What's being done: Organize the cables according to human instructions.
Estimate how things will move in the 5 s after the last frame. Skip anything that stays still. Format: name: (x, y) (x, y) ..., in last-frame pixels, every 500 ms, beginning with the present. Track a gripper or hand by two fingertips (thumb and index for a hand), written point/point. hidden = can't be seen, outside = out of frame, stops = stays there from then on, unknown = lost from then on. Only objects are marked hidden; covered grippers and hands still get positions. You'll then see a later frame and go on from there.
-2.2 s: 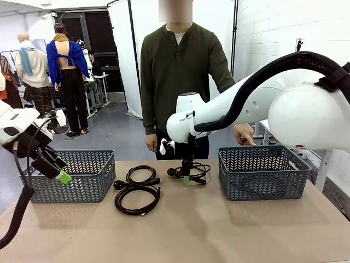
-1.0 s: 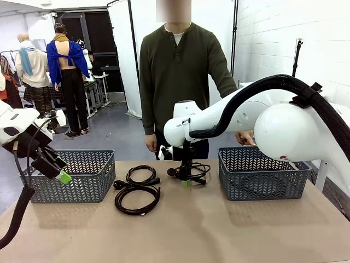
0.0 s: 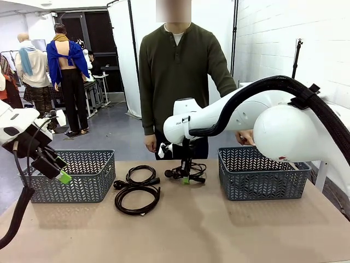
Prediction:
black power cord with plug: (186, 172) (184, 165) (193, 153) (201, 141) (209, 140) (216, 138) (224, 136) (242, 141) (253, 145) (253, 149) (254, 154)
hand on the right: (242, 144)/(255, 145) (241, 144)/(255, 145) outside outside outside outside (207, 148)/(211, 150) stops
robot's right gripper: (187, 180)/(186, 182) (185, 171)/(184, 173) (189, 157)/(189, 159) (206, 146)/(206, 148) (220, 145)/(220, 147) (219, 145)/(219, 148) (227, 141)/(227, 143) (248, 142)/(249, 144) (257, 151)/(258, 153) (254, 154)/(255, 157) (256, 160)/(256, 162)

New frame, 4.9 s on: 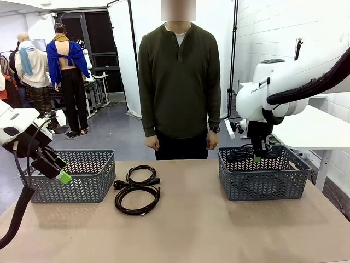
black power cord with plug: (253, 153) (255, 157) (256, 171) (256, 179) stops
hand on the left: (158, 149)/(155, 149) (157, 150)/(155, 150) (158, 150)/(155, 150) (158, 151)/(155, 151) (158, 151)/(155, 151) (158, 151)/(155, 151) (158, 151)/(155, 151) (157, 151)/(154, 151) (156, 151)/(153, 151) (146, 150)/(142, 153) (130, 150)/(124, 157)
robot's right gripper: (255, 159)/(256, 161) (257, 163)/(258, 165) (256, 157)/(258, 165) (255, 149)/(260, 163) (254, 148)/(259, 162) (254, 147)/(259, 161) (248, 141)/(247, 154) (240, 149)/(234, 164) (231, 158)/(225, 176) (229, 160)/(223, 178) (229, 160)/(223, 177)

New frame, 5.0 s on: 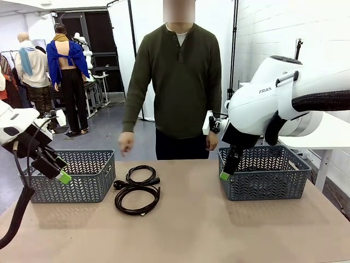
hand on the left: (130, 150)/(124, 157) (108, 145)/(95, 149) stops
hand on the right: (207, 148)/(210, 150) (215, 147)/(217, 149) (225, 144)/(227, 146) (222, 145)/(225, 147) (216, 147)/(219, 148) (208, 150)/(211, 152) stops
robot's left gripper: (68, 180)/(65, 167) (68, 180)/(65, 167) (68, 180)/(65, 167) (68, 180)/(65, 167) (70, 181)/(67, 168) (91, 180)/(87, 167) (117, 177)/(111, 164) (127, 177)/(118, 165) (127, 177)/(119, 165) (129, 179)/(121, 167) (148, 186)/(135, 177)

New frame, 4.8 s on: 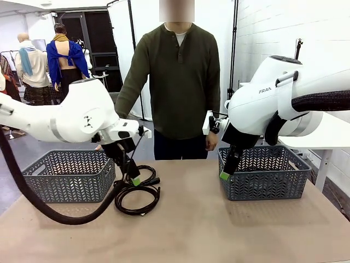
robot's left gripper: (139, 184)/(128, 174) (155, 188)/(141, 180) (158, 190)/(143, 183) (158, 190)/(143, 183) (160, 194)/(142, 188) (162, 200)/(143, 194) (165, 201)/(146, 196) (166, 204)/(147, 198) (166, 205)/(147, 199) (163, 206)/(149, 202) (160, 205)/(155, 204)

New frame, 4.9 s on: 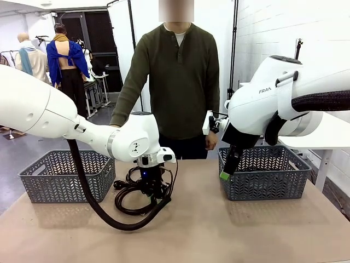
large coiled black cable: (137, 200) (142, 199) (142, 185) (133, 168) (125, 163) (124, 163) (119, 155) (108, 146) (87, 141) (80, 149) (78, 150)
hand on the left: (109, 146)/(96, 150) (109, 146)/(96, 150) (110, 146)/(96, 150) (122, 147)/(111, 151) (142, 150)/(138, 152) (150, 151)/(147, 152) (151, 151)/(149, 152) stops
robot's left gripper: (160, 205)/(154, 203) (161, 205)/(158, 205) (159, 192)/(157, 192) (141, 175)/(140, 174) (127, 174)/(126, 173) (127, 175)/(127, 173) (125, 169)/(125, 167) (108, 157)/(108, 156) (84, 153)/(84, 151) (77, 161)/(78, 159) (70, 160)/(71, 159)

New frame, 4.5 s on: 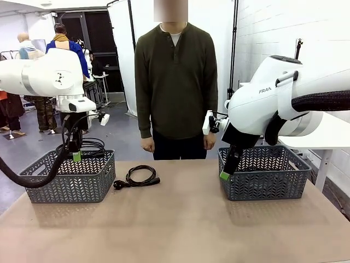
large coiled black cable: (80, 149) (78, 150) (76, 152) (74, 153) (71, 167) (69, 179) (70, 181) stops
robot's left gripper: (77, 161)/(78, 159) (70, 160)/(71, 159) (69, 162)/(70, 161) (70, 164)/(71, 163) (68, 165)/(71, 160) (66, 157)/(71, 148) (65, 154)/(70, 145) (65, 154)/(71, 145) (68, 153)/(74, 144) (97, 154)/(99, 144) (110, 161)/(111, 151)

